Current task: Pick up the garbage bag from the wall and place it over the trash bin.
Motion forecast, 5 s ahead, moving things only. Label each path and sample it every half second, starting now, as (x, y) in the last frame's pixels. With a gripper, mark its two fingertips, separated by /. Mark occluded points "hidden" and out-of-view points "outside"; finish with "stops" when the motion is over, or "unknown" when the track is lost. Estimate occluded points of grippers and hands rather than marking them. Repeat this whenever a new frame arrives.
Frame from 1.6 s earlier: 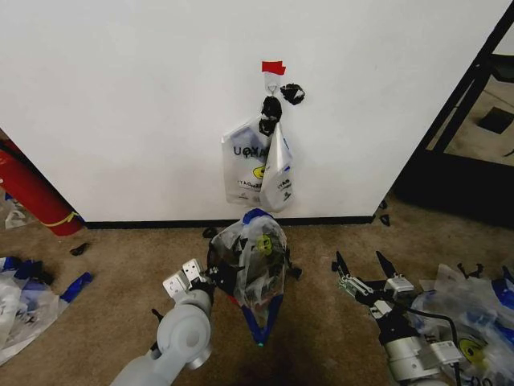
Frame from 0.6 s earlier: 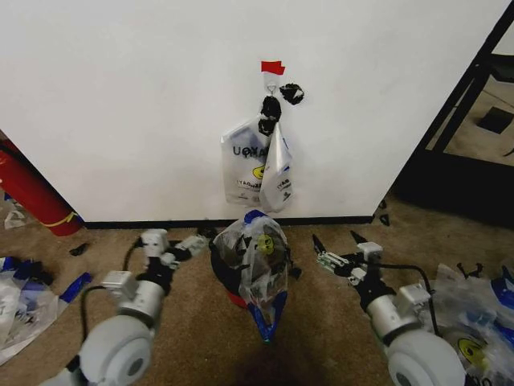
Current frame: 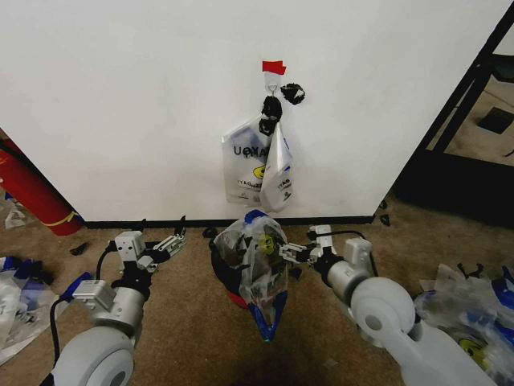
clear garbage bag with blue handles: (256, 265) (256, 265) (256, 265) (256, 265) (256, 265) (260, 266) (263, 262) (268, 256) (279, 257) (289, 257) (291, 257)
black and red trash bin: (249, 266) (249, 266) (249, 266) (249, 266) (249, 266) (249, 267) (251, 263) (256, 258) (266, 259) (276, 260) (280, 257)
robot's left gripper: (146, 220)/(182, 217) (143, 225)/(179, 222) (146, 229)/(181, 224) (147, 230)/(182, 226) (149, 233)/(183, 228) (150, 233)/(185, 228) (153, 234)/(188, 228) (216, 222)/(250, 226) (256, 223)/(287, 229) (263, 236)/(281, 240) (271, 241)/(272, 241)
robot's right gripper: (306, 234)/(278, 237) (297, 247)/(269, 245) (292, 247)/(264, 245) (292, 249)/(265, 246) (286, 251)/(268, 249) (283, 256)/(278, 256) (280, 255)/(280, 255) (292, 242)/(292, 242) (304, 241)/(304, 241) (308, 243)/(308, 243) (309, 245)/(309, 245)

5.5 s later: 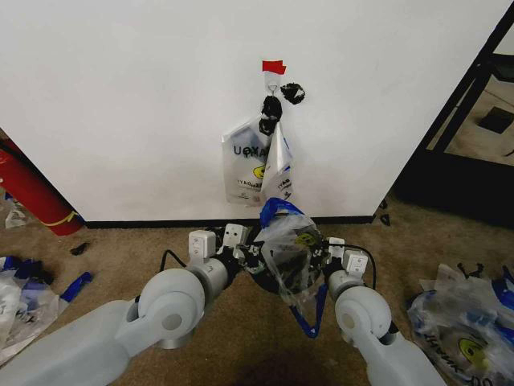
clear garbage bag with blue handles: (292, 257) (285, 254) (280, 257) (278, 257) (279, 249) (280, 240) (281, 238) (282, 236) (281, 235) stops
black and red trash bin: (284, 255) (285, 258) (283, 264) (281, 264) (282, 257) (283, 250) (286, 246) (289, 243) stops
robot's left gripper: (262, 242)/(262, 242) (241, 233)/(241, 233) (229, 229)/(229, 229) (221, 246)/(221, 246) (216, 252)/(221, 253) (206, 236)/(228, 239) (192, 244)/(226, 246) (255, 266)/(287, 266) (261, 272)/(291, 272) (267, 269)/(289, 271) (269, 272)/(275, 272)

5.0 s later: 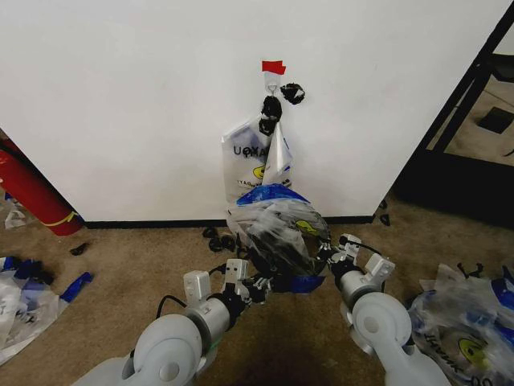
clear garbage bag with blue handles: (278, 234) (278, 235) (276, 239) (275, 241) (275, 242) (276, 242) (278, 243) (276, 244) (271, 248) stops
black and red trash bin: (287, 240) (286, 241) (285, 243) (283, 247) (282, 249) (284, 250) (285, 250) (283, 251) (277, 254) stops
robot's left gripper: (269, 272)/(275, 272) (271, 275)/(271, 275) (256, 290)/(256, 290) (247, 286)/(247, 286) (241, 289)/(245, 289) (209, 279)/(231, 279) (216, 205)/(245, 212) (225, 195)/(250, 207) (225, 198)/(245, 205) (237, 202)/(246, 205) (243, 205)/(243, 205)
robot's right gripper: (319, 237)/(319, 237) (318, 237)/(318, 237) (317, 237)/(317, 237) (315, 248)/(315, 248) (315, 247)/(315, 247) (317, 245)/(317, 244) (319, 246)/(319, 246) (314, 240)/(314, 240) (308, 240)/(307, 240) stops

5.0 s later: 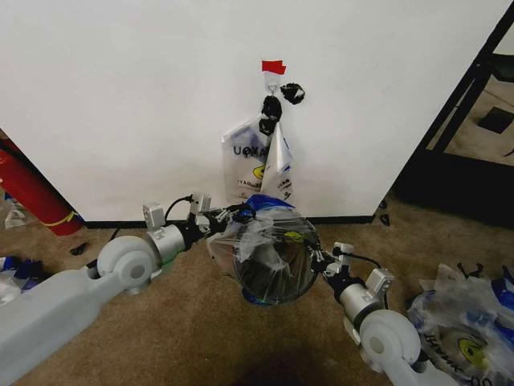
clear garbage bag with blue handles: (268, 249) (267, 250) (268, 253) (267, 254) (270, 253) (283, 246) stops
black and red trash bin: (274, 255) (273, 257) (271, 255) (269, 254) (272, 253) (284, 245) (290, 242) stops
robot's left gripper: (243, 205)/(243, 205) (241, 201)/(241, 201) (239, 207)/(239, 207) (229, 215)/(233, 216) (192, 200)/(210, 202) (220, 199)/(236, 200) (260, 216)/(260, 216) (280, 233)/(280, 233) (280, 229)/(280, 229) (277, 248)/(277, 248) (270, 243)/(270, 243)
robot's right gripper: (306, 240)/(306, 240) (305, 240)/(305, 240) (303, 238)/(303, 238) (301, 237)/(301, 237) (303, 239)/(303, 239) (321, 235)/(321, 235) (325, 232)/(325, 232) (323, 233)/(323, 233) stops

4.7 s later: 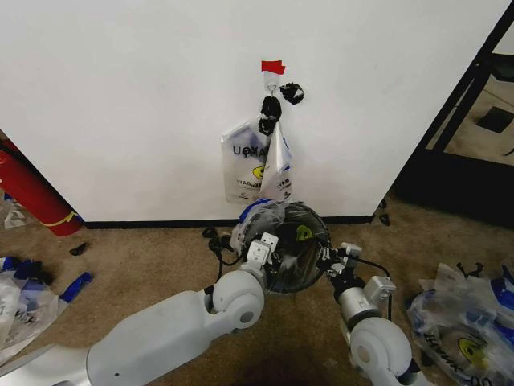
clear garbage bag with blue handles: (282, 245) (288, 243) (295, 241) (297, 240) (296, 240) (296, 240) (293, 241) (289, 242) (285, 244) stops
black and red trash bin: (286, 247) (291, 245) (296, 242) (298, 242) (298, 242) (297, 243) (295, 243) (292, 244) (288, 247) stops
robot's left gripper: (275, 247)/(275, 247) (285, 235)/(285, 235) (296, 231)/(296, 231) (297, 230)/(297, 230) (297, 228)/(297, 228) (302, 230)/(302, 230) (297, 227)/(297, 227) (297, 228)/(297, 228) (298, 225)/(298, 225) (302, 241)/(302, 241) (310, 245)/(310, 245)
robot's right gripper: (320, 235)/(320, 235) (321, 234)/(321, 234) (331, 234)/(331, 234) (335, 233)/(335, 233) (334, 235)/(334, 235) (334, 236)/(334, 236) (333, 235)/(333, 235) (330, 235)/(330, 235) (326, 237)/(325, 237) stops

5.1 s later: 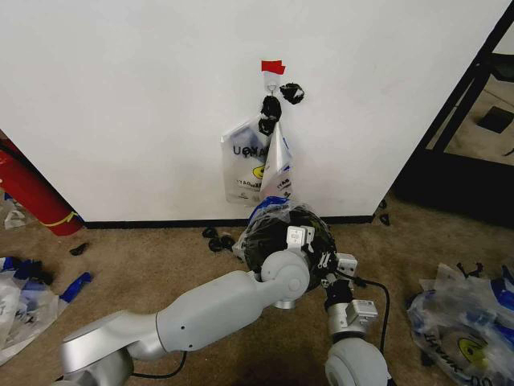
clear garbage bag with blue handles: (285, 245) (284, 246) (288, 245) (287, 246) (286, 247) (284, 249) (284, 251) (283, 251) (281, 254) (278, 256) (274, 257)
black and red trash bin: (288, 248) (288, 249) (291, 248) (289, 249) (288, 250) (287, 251) (286, 253) (285, 253) (283, 253) (280, 253) (275, 253)
robot's left gripper: (313, 245)/(313, 245) (308, 237)/(308, 237) (300, 243)/(300, 243) (301, 254)/(301, 254) (314, 258)/(314, 258) (304, 245)/(304, 245) (297, 233)/(297, 233) (301, 232)/(301, 232) (290, 236)/(295, 238) (210, 217)/(235, 220) (184, 234)/(221, 237)
robot's right gripper: (326, 237)/(326, 237) (326, 237)/(326, 237) (329, 235)/(329, 235) (328, 236)/(328, 236) (326, 237)/(326, 237) (326, 237)/(326, 237) (325, 240)/(325, 240) (325, 239)/(325, 239) (324, 244)/(324, 244) (307, 246)/(307, 246) (298, 245)/(298, 245)

